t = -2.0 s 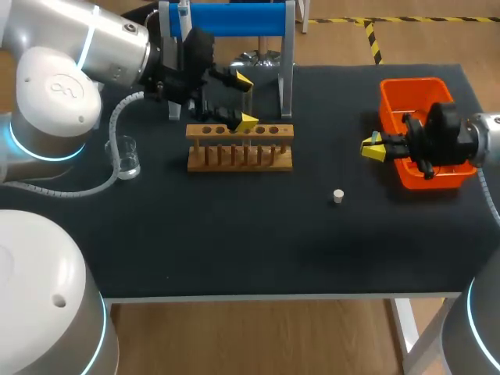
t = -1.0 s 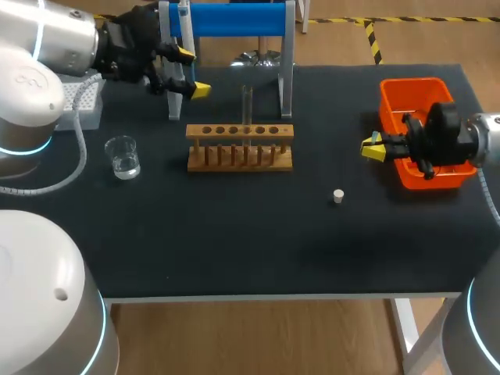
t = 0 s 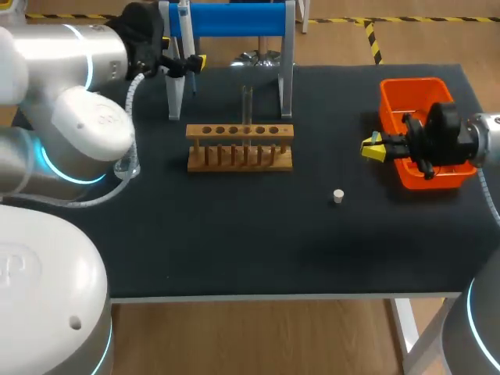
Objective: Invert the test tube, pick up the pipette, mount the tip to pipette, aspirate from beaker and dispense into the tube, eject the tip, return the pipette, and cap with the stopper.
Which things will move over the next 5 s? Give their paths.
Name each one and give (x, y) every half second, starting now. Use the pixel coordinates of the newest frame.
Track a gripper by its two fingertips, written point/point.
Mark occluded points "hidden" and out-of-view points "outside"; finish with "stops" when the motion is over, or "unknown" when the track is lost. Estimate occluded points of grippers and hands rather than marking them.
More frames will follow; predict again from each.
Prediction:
robot's left gripper: (171, 42)/(203, 56) (168, 34)/(204, 44) (170, 28)/(207, 35) (170, 25)/(208, 28) (174, 22)/(207, 24) (176, 23)/(198, 24) (176, 19)/(197, 21) (176, 16)/(195, 17) stops

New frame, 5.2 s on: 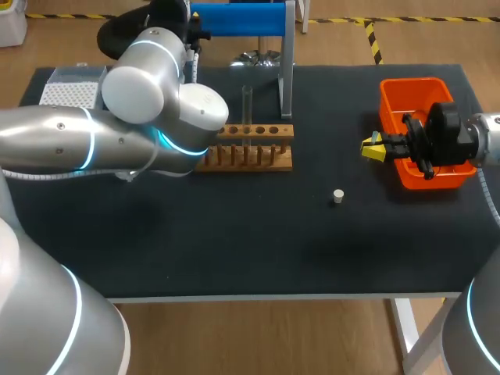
white and blue pipette: (187, 39) (187, 39) (187, 37) (188, 27) (184, 11) (186, 9) (188, 7) (197, 13) (205, 18) (224, 24) (245, 30)
robot's left gripper: (175, 13)/(193, 14) (176, 13)/(193, 14) (179, 12)/(188, 13) outside outside outside outside outside outside outside outside

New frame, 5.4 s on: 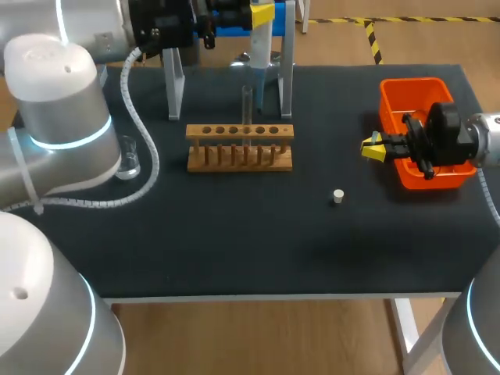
white and blue pipette: (262, 34) (265, 43) (264, 46) stops
translucent blue pipette tip: (373, 143) (373, 143) (373, 143) (373, 143) (373, 143) (358, 142) (322, 135) (296, 134) (278, 134) (272, 134) (265, 134)
robot's left gripper: outside/(274, 7) (275, 13)/(279, 21) (272, 12)/(276, 21) stops
robot's right gripper: (360, 150)/(359, 148) (360, 150)/(359, 148) (360, 150)/(359, 148) (360, 150)/(359, 148) (360, 150)/(359, 148) (350, 150)/(350, 148) (307, 142)/(307, 140) (281, 141)/(280, 139) (265, 142)/(264, 141) (256, 143)/(255, 141) (252, 144)/(251, 142)

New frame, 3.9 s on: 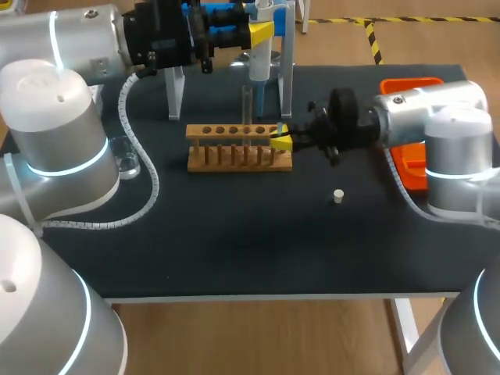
translucent blue pipette tip: (280, 134) (273, 134) (266, 134) (262, 134) (260, 132) (259, 131) stops
robot's right gripper: (267, 142)/(267, 140) (257, 143)/(257, 141) (252, 144)/(252, 142) (249, 143)/(249, 141) (248, 141)/(248, 140) (247, 140)/(246, 138) (246, 138)/(246, 136) stops

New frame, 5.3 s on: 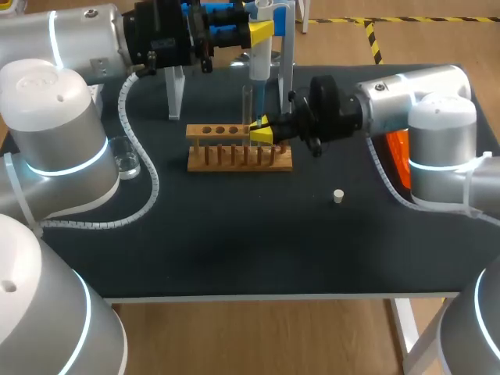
white and blue pipette: (262, 47) (262, 43) (261, 39) (261, 45) (261, 48) (258, 48) (240, 49) (183, 54) (140, 58) (125, 62) (110, 66)
translucent blue pipette tip: (259, 127) (258, 124) (256, 121) (257, 128) (257, 130) (254, 129) (236, 126) (185, 126) (148, 126) (136, 128) (124, 129)
robot's left gripper: (270, 13)/(273, 23) (270, 10)/(273, 19) (270, 7)/(273, 17) (270, 14)/(273, 23) (270, 14)/(273, 23) (270, 14)/(273, 23) (250, 16)/(253, 27) (186, 26)/(189, 36) (141, 31)/(143, 40) (120, 29)/(122, 38) (104, 36)/(107, 45)
robot's right gripper: (247, 134)/(246, 132) (246, 129)/(245, 127) (244, 127)/(243, 124) (271, 158)/(260, 131) (309, 174)/(296, 138) (314, 177)/(302, 140) stops

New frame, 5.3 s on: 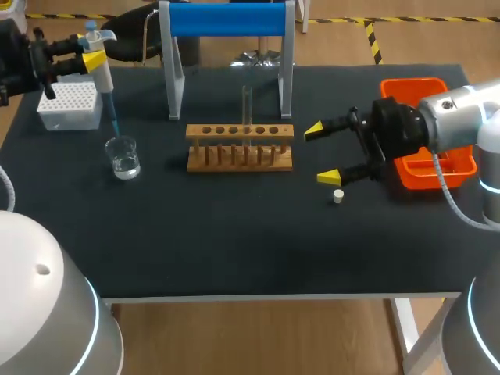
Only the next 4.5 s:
robot's right gripper: (314, 177)/(302, 140) (314, 177)/(302, 140) (314, 177)/(302, 140) (314, 177)/(302, 140) (301, 181)/(290, 143) (243, 190)/(240, 150) (206, 185)/(212, 148) (175, 180)/(189, 145) (156, 176)/(172, 143) (148, 179)/(166, 148)

